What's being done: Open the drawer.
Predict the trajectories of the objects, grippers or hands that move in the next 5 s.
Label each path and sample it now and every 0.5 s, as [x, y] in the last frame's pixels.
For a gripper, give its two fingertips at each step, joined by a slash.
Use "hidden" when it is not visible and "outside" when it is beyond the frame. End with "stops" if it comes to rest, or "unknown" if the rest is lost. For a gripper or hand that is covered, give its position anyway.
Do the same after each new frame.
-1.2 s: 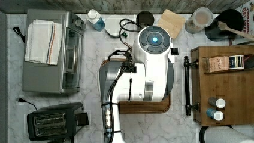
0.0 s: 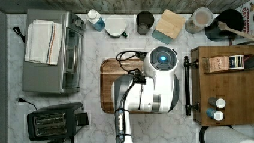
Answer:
gripper: [160, 78]/[141, 77] [182, 73]/[163, 73] [194, 76]/[175, 75] [198, 76]/[179, 75] [203, 83]/[185, 81] [204, 88]/[186, 84] [203, 87]/[185, 84] [198, 83]/[180, 79] [196, 82]/[179, 79] [191, 86]/[175, 84] [188, 87]/[171, 87]

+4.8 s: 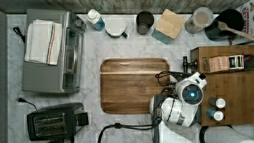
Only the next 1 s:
wooden drawer with black handle: [192, 86] [188, 86] [184, 86]
gripper: [191, 86]/[174, 84] [184, 86]/[168, 87] [178, 85]/[162, 83]

